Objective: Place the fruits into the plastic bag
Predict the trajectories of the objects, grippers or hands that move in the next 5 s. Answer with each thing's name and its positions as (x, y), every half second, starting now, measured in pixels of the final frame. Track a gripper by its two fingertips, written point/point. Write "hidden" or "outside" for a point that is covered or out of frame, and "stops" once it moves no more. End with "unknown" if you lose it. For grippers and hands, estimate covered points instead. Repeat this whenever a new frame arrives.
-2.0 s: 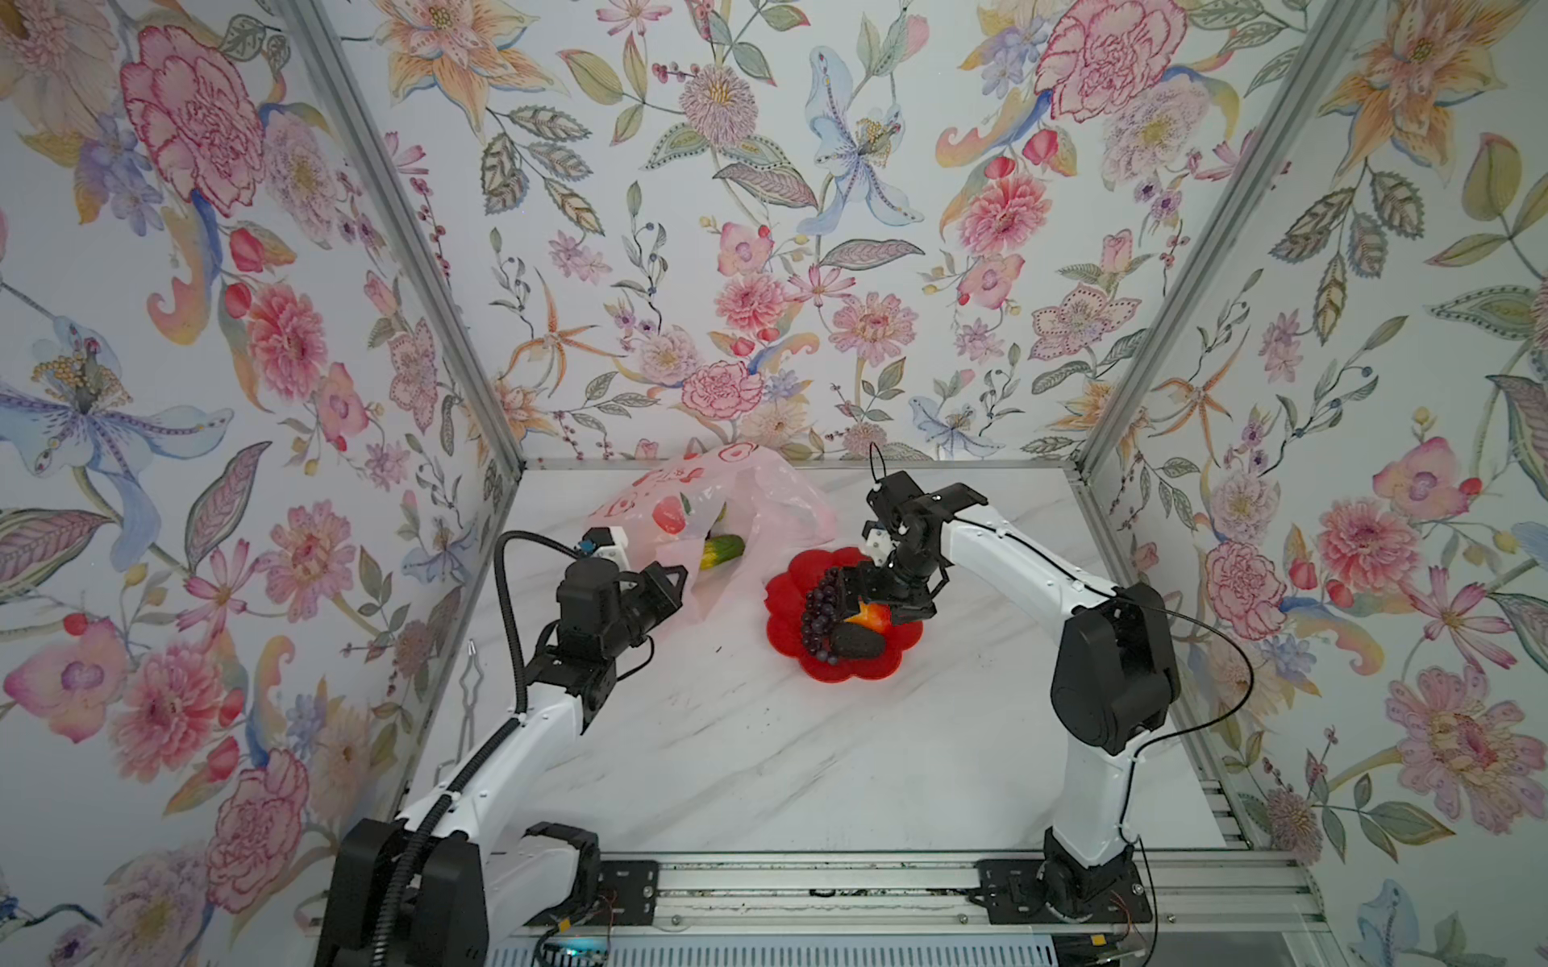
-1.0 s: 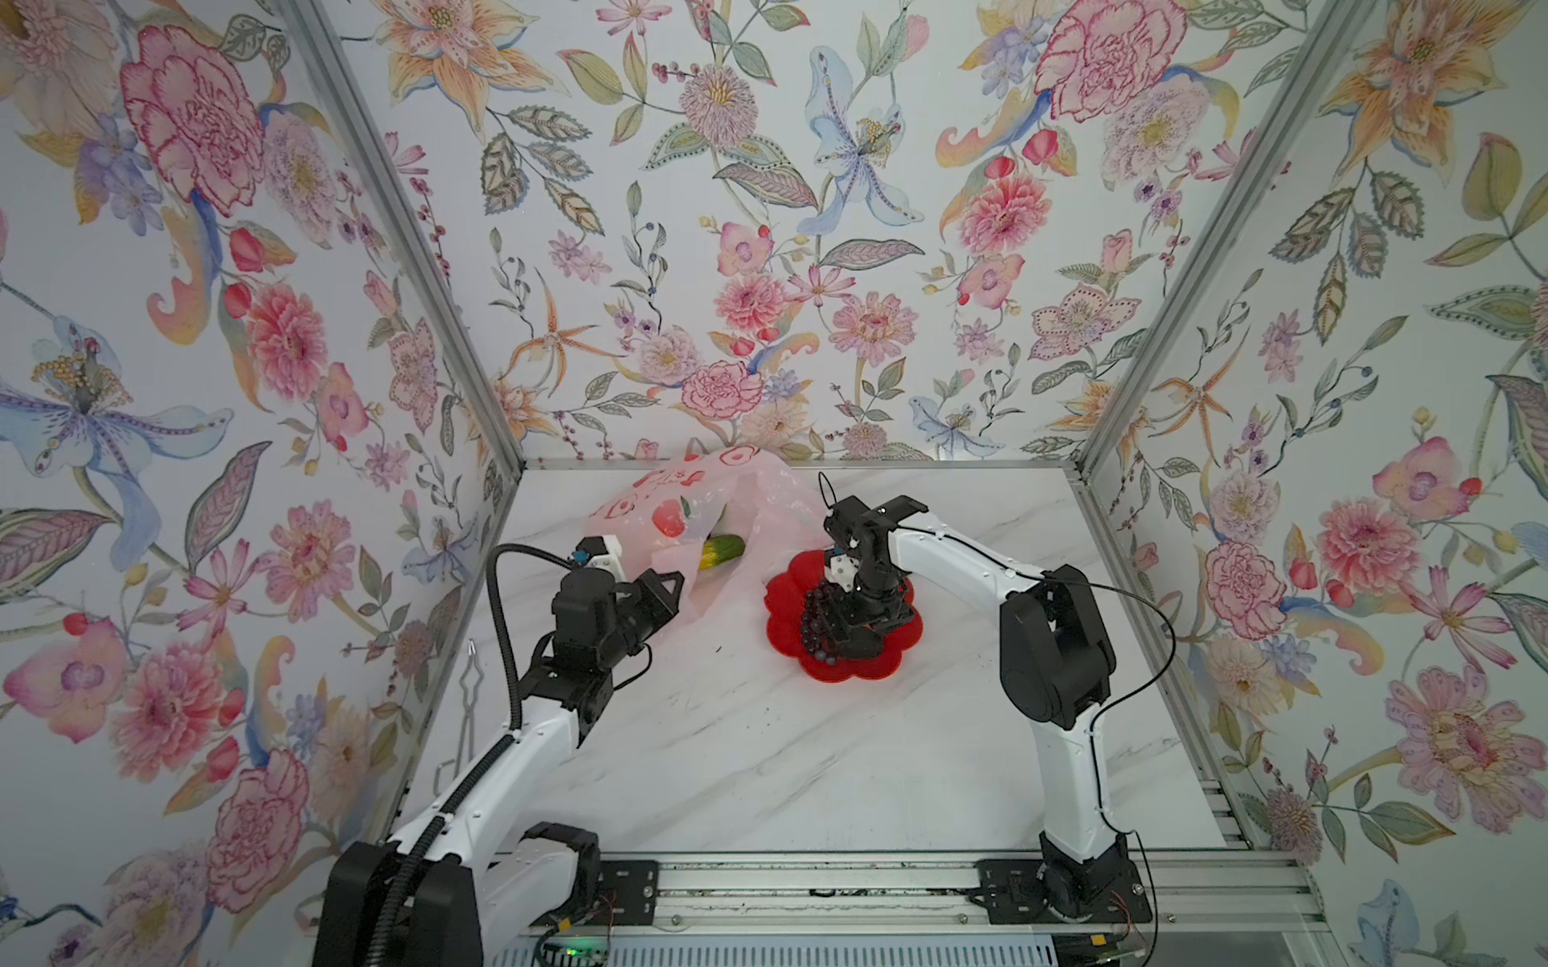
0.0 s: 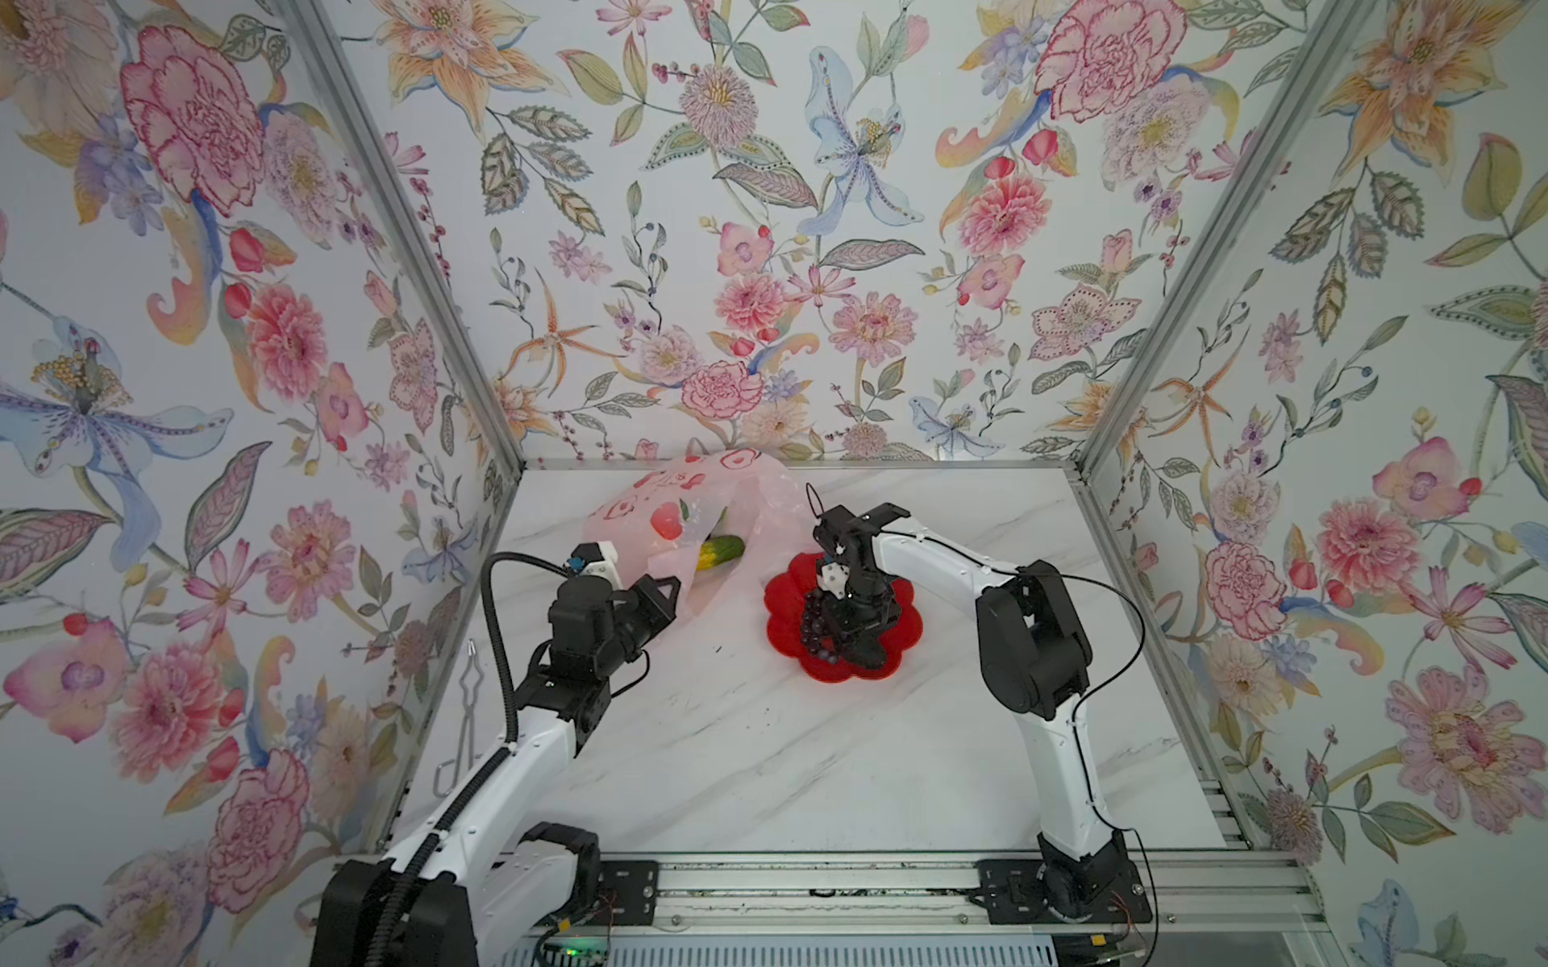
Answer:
dark avocado: (863, 648) (876, 619) (819, 549) (743, 527) (726, 526) stops
robot's right gripper: (839, 651)/(866, 640) (850, 610)/(879, 608) (806, 527)/(825, 548) (730, 497)/(745, 520) (701, 505)/(714, 529) (678, 499)/(695, 537) (676, 497)/(694, 535) (680, 503)/(701, 540) (683, 505)/(706, 540) (689, 511)/(722, 546) (708, 519)/(752, 542)

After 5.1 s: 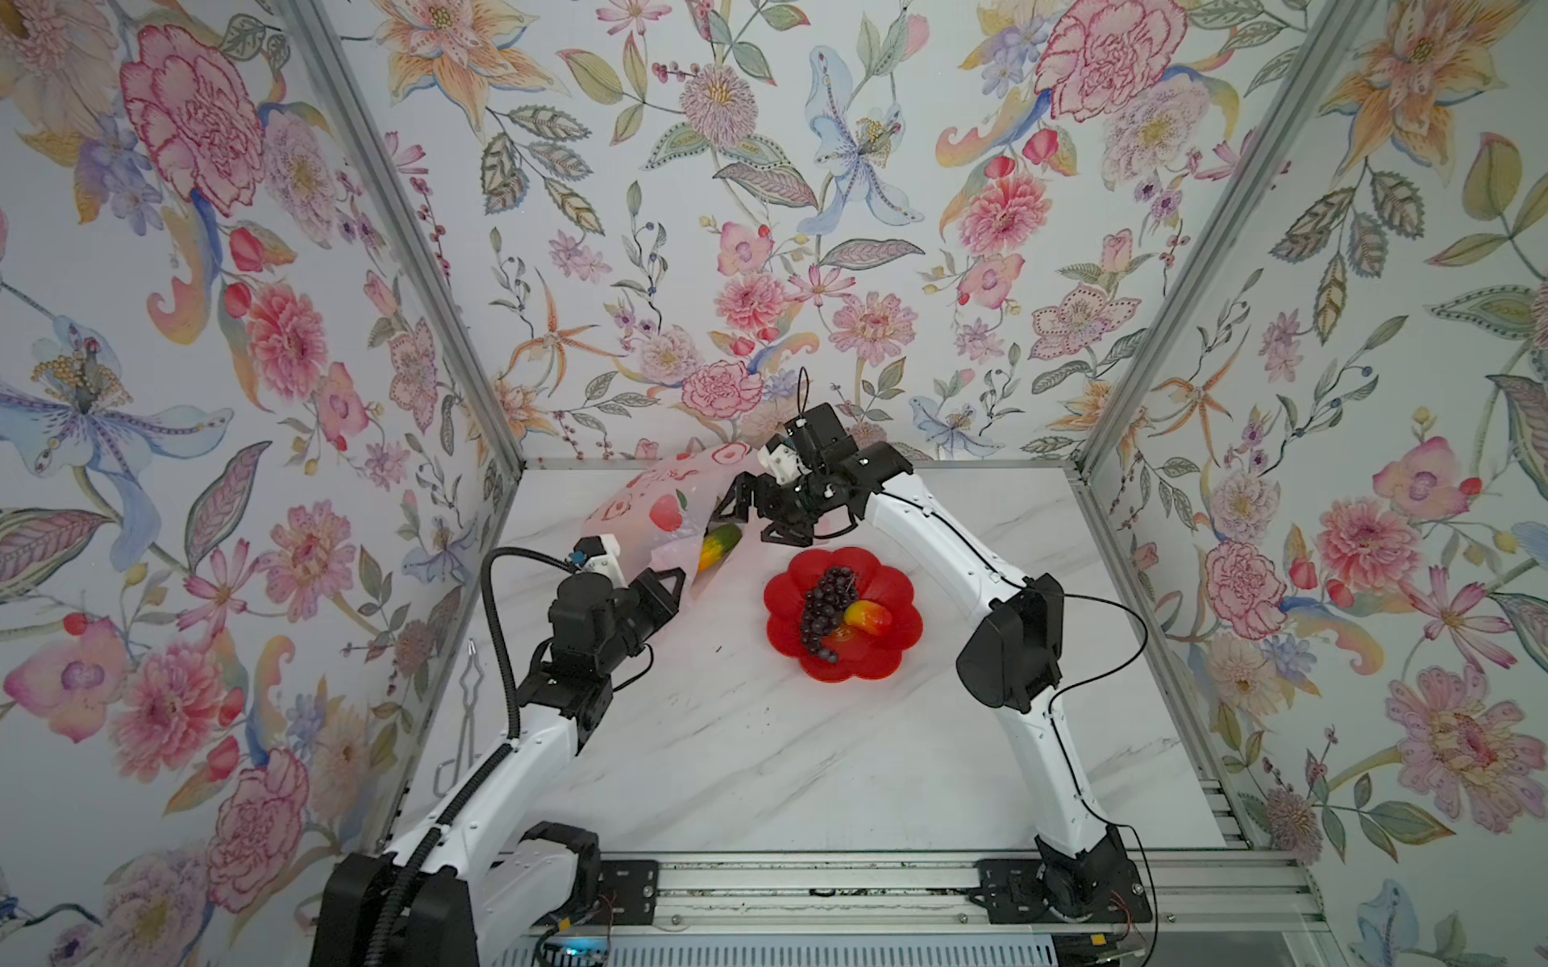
red-yellow mango: (868, 619) (868, 619) (868, 619) (868, 619) (868, 619) (868, 619) (885, 624) (851, 591) (770, 554) (716, 549) (706, 546)
robot's right gripper: (716, 517)/(762, 536) (816, 569)/(872, 561) (851, 617)/(892, 594) (846, 629)/(882, 606) (854, 630)/(886, 609) (858, 641)/(882, 626) (870, 640)/(893, 628) (847, 604)/(871, 608) (751, 544)/(763, 563) (685, 530)/(698, 548) (660, 537)/(683, 570)

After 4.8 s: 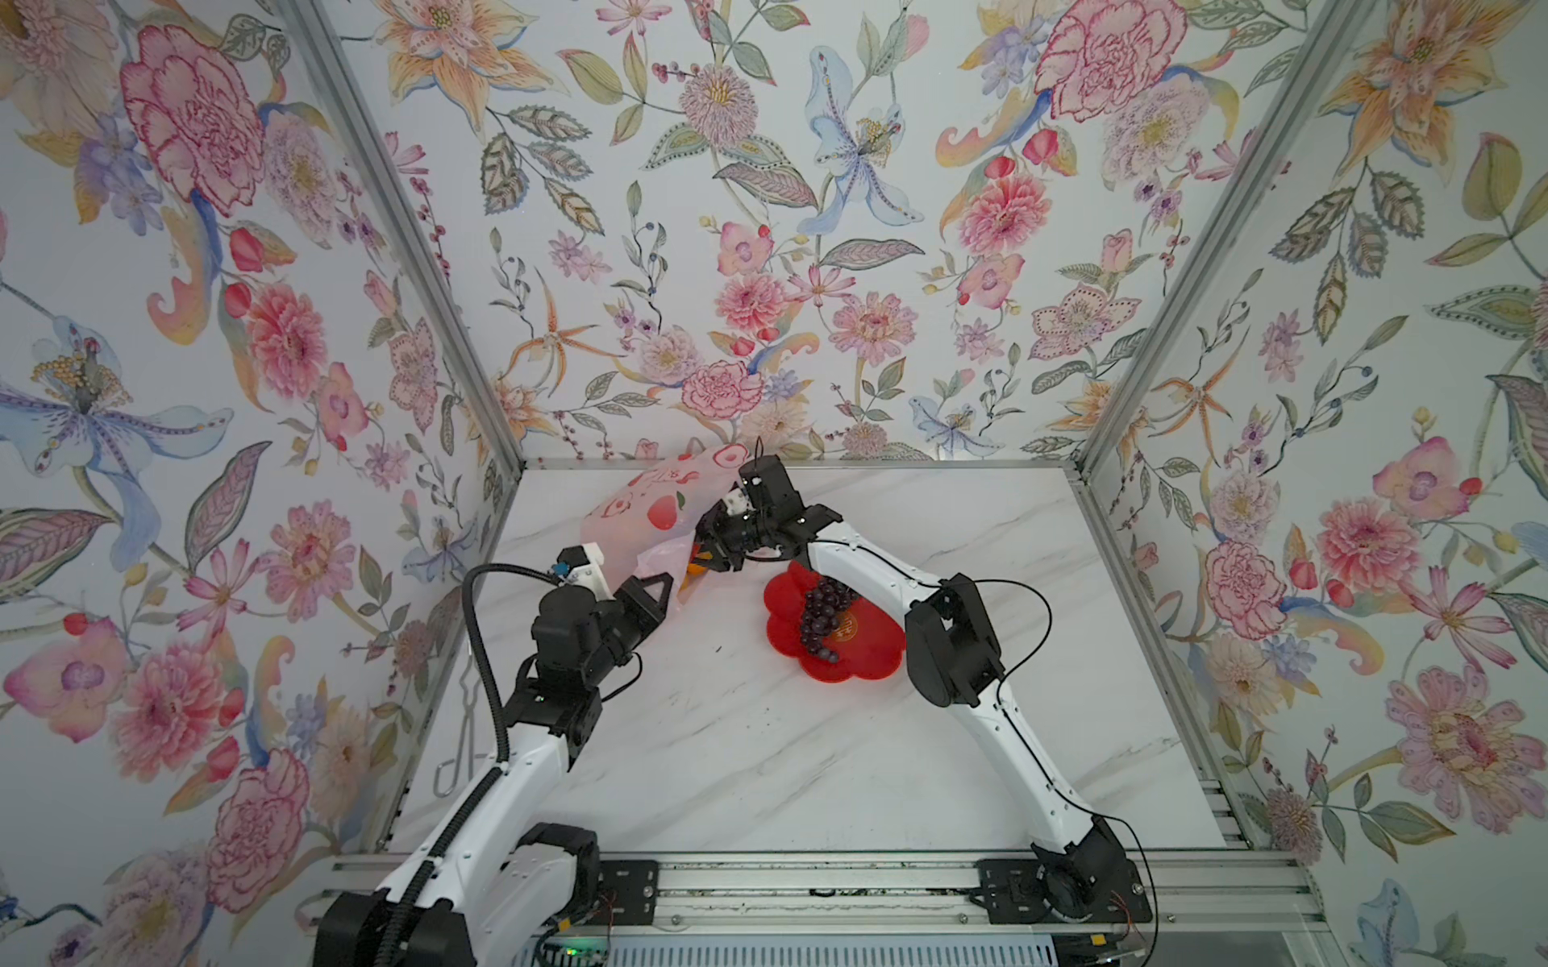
purple grape bunch: (825, 612) (825, 612) (825, 612) (825, 612) (825, 612) (825, 612) (825, 612) (826, 613) (834, 614) (829, 575) (813, 509)
robot's right gripper: (667, 536)/(681, 556) (655, 532)/(684, 572) (660, 541)/(693, 577) (694, 543)/(741, 569) (811, 594)/(865, 617) (806, 595)/(853, 619) (800, 591)/(843, 614) (806, 596)/(829, 608) (824, 596)/(840, 608) (838, 567)/(850, 580) (827, 486)/(837, 499)

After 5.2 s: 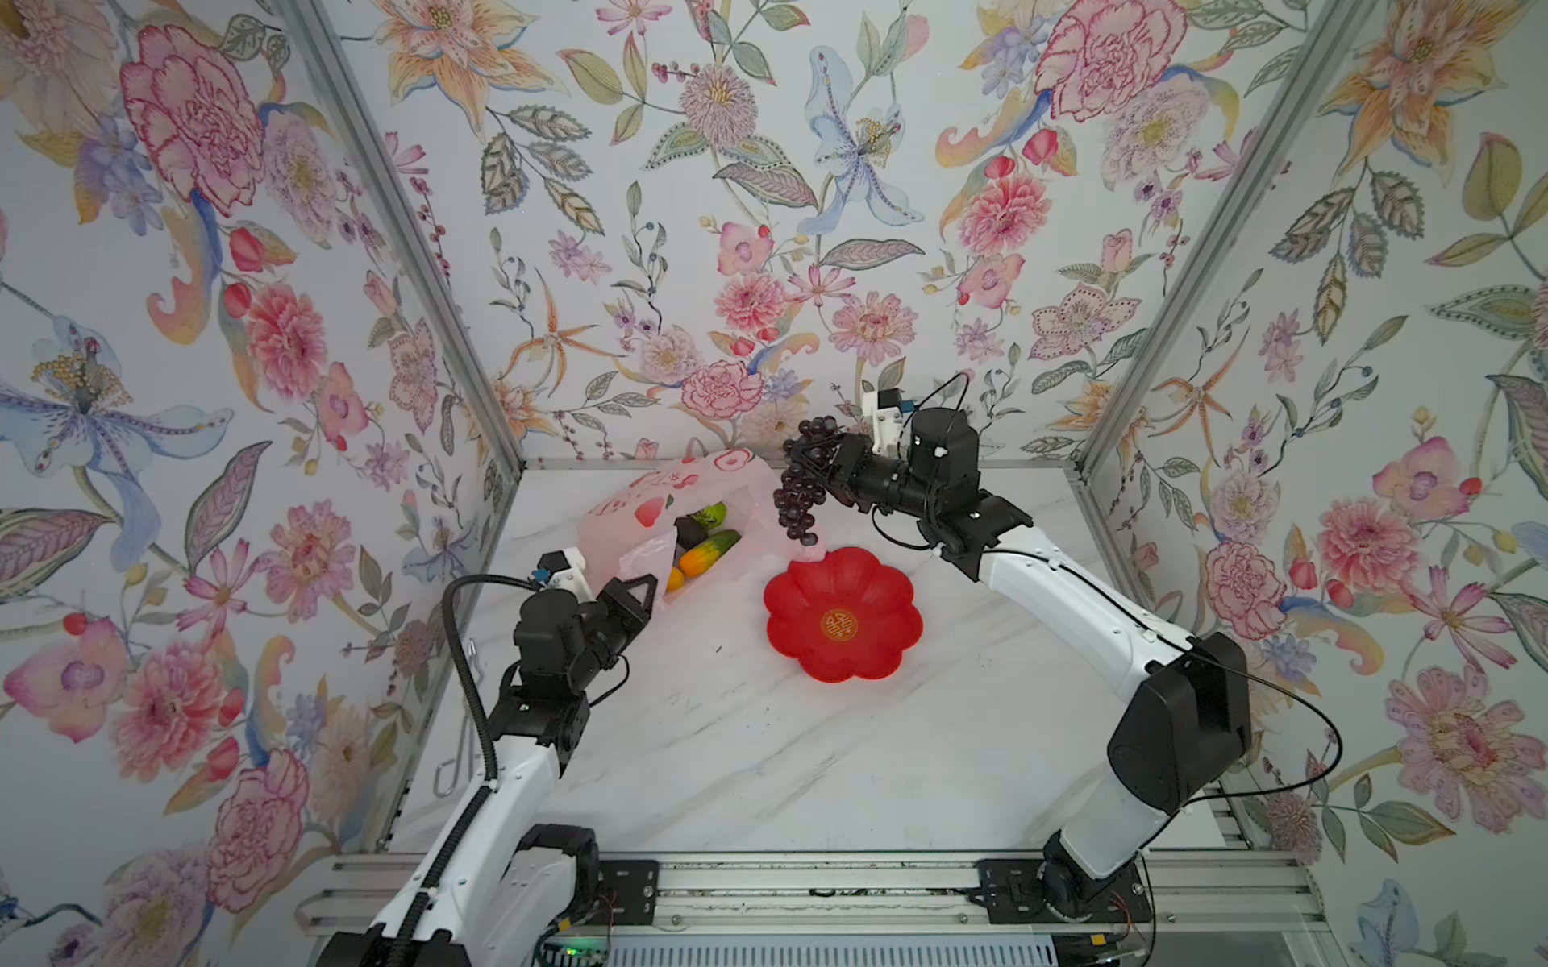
purple grape bunch: (805, 479) (735, 498) (699, 535) (690, 570) (686, 548) (686, 538) (683, 552) (681, 553) (679, 560) stops
robot's left gripper: (653, 580)/(654, 578) (653, 572)/(654, 571) (653, 555)/(654, 554) (655, 547)/(655, 545) (650, 579)/(652, 578) (644, 620)/(645, 619) (649, 581)/(650, 580) (650, 572)/(651, 571) (653, 569)/(654, 568) stops
robot's right gripper: (795, 450)/(803, 462) (711, 477)/(721, 487) (681, 505)/(692, 513) (671, 560)/(681, 569) (656, 508)/(660, 522) (658, 501)/(663, 517) (650, 532)/(662, 554) (639, 521)/(660, 555) (670, 521)/(702, 545) (698, 539)/(742, 541) (768, 533)/(820, 525)

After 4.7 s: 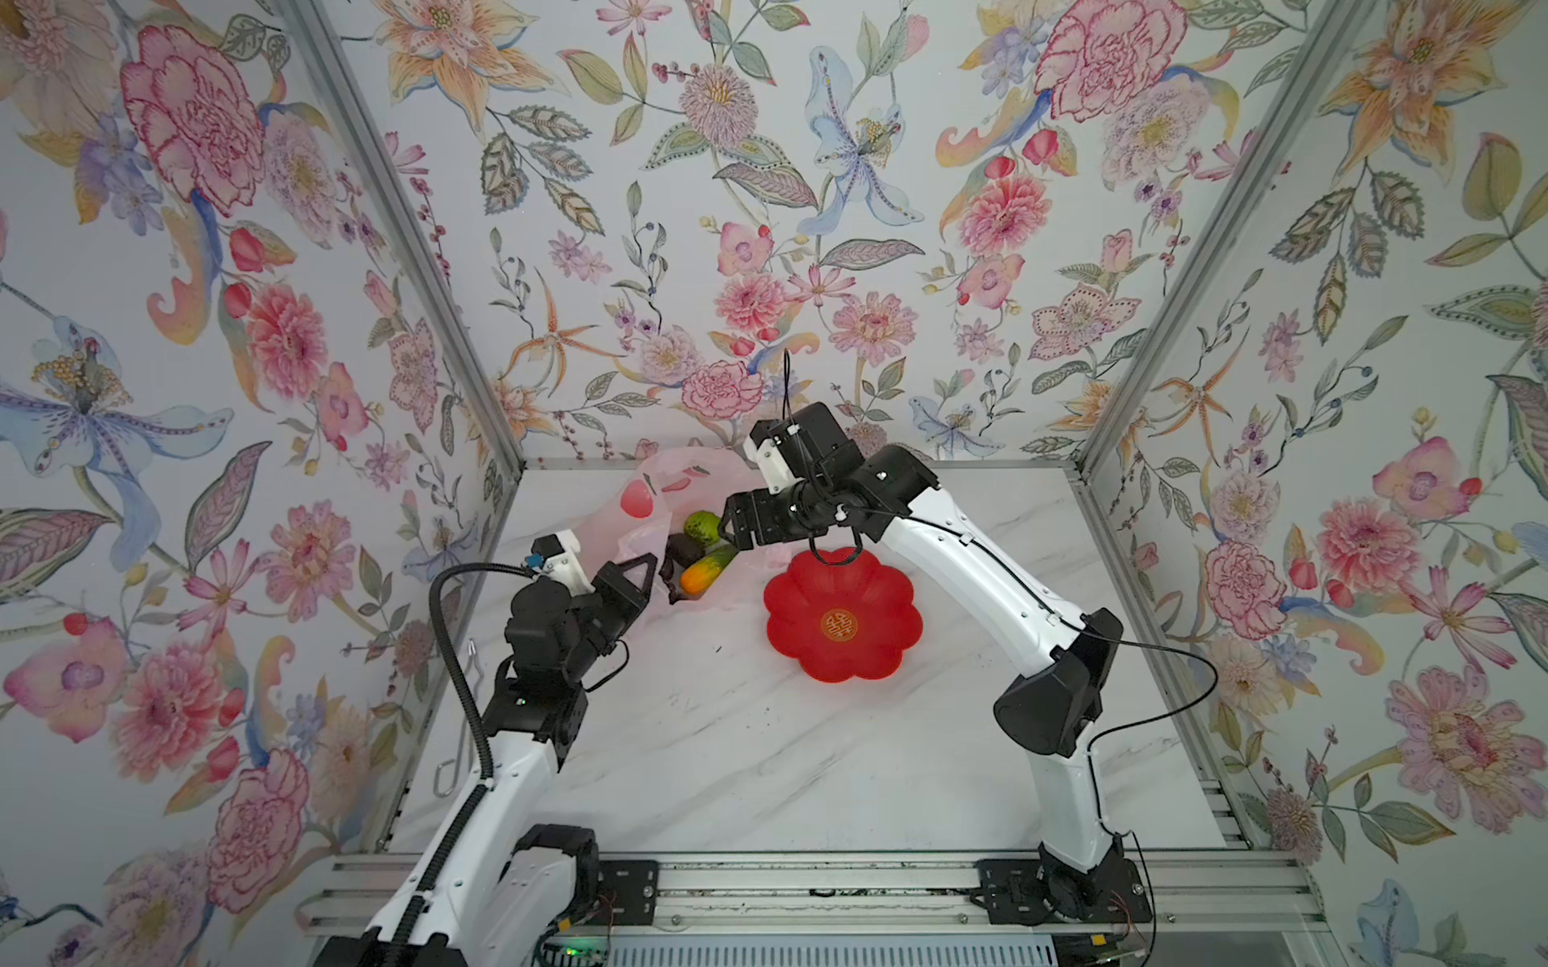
pink plastic bag: (685, 520) (685, 520) (682, 522) (692, 517) (735, 489) (778, 460) (816, 454) (836, 462) stops
dark avocado: (685, 549) (685, 549) (682, 549) (685, 549) (720, 532) (755, 514) (774, 505) hidden hidden hidden hidden
purple grape bunch: (677, 571) (677, 571) (672, 568) (677, 571) (713, 547) (748, 523) (767, 510) hidden hidden hidden hidden
green-orange papaya: (704, 571) (704, 571) (701, 568) (704, 571) (752, 549) (799, 527) (839, 523) (856, 533) stops
robot's left gripper: (653, 558)/(654, 557) (652, 557)/(653, 556) (647, 559)/(647, 558) (650, 550)/(651, 548) (627, 410)/(628, 409) (666, 337)/(667, 335) (736, 380)/(737, 379) (773, 397)/(779, 390) (763, 403)/(796, 383) (710, 398)/(757, 377) (655, 387)/(710, 367)
robot's right gripper: (721, 531)/(772, 522) (763, 547)/(811, 540) (756, 547)/(777, 546) (771, 502)/(773, 502) (803, 414)/(804, 415) (877, 329)/(878, 330) (882, 346)/(883, 347) (866, 375)/(878, 384) (884, 377)/(905, 396) (911, 368)/(946, 397) (955, 378)/(990, 409)

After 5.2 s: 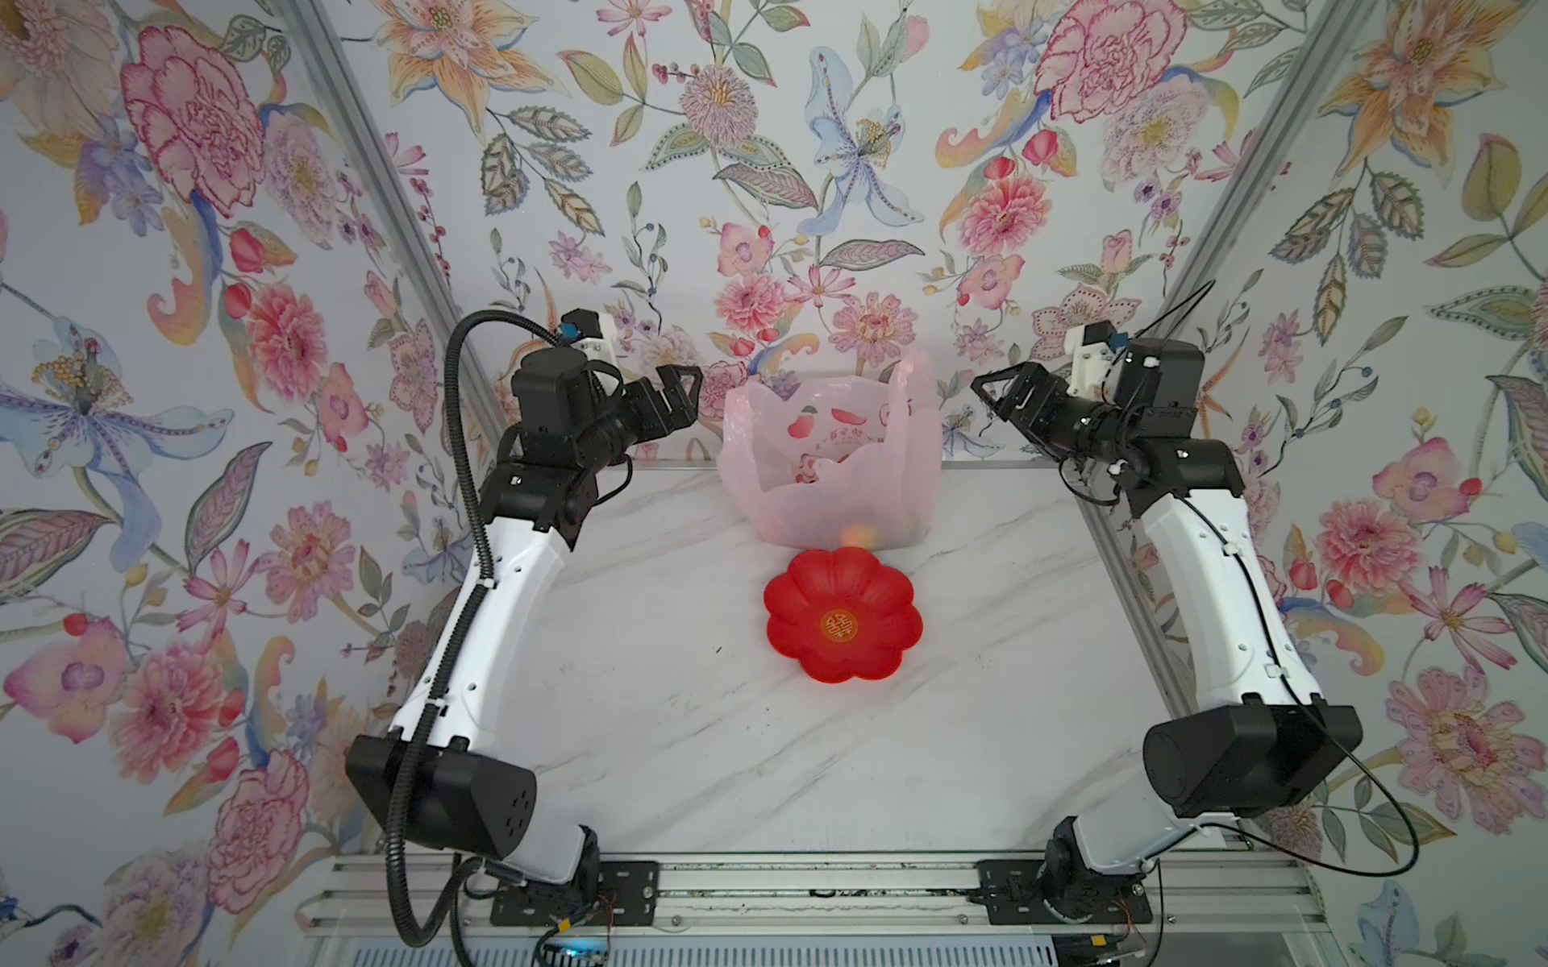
robot's left gripper: (640, 390)/(698, 372) (601, 428)/(665, 414) (558, 496)/(627, 483) (522, 538)/(591, 519) (527, 572)/(592, 548) (536, 588)/(598, 562) (543, 591)/(609, 569) (533, 596)/(599, 571) (525, 603)/(592, 581) (527, 602)/(593, 585) (549, 590)/(614, 584)
robot's right gripper: (974, 382)/(1009, 414) (1011, 396)/(1050, 427) (1025, 451)/(1078, 465) (1006, 480)/(1067, 483) (1010, 523)/(1071, 532) (1028, 575)/(1089, 591) (1022, 593)/(1084, 608) (1010, 598)/(1072, 608) (1004, 599)/(1065, 608) (1004, 597)/(1065, 605) (995, 590)/(1056, 595)

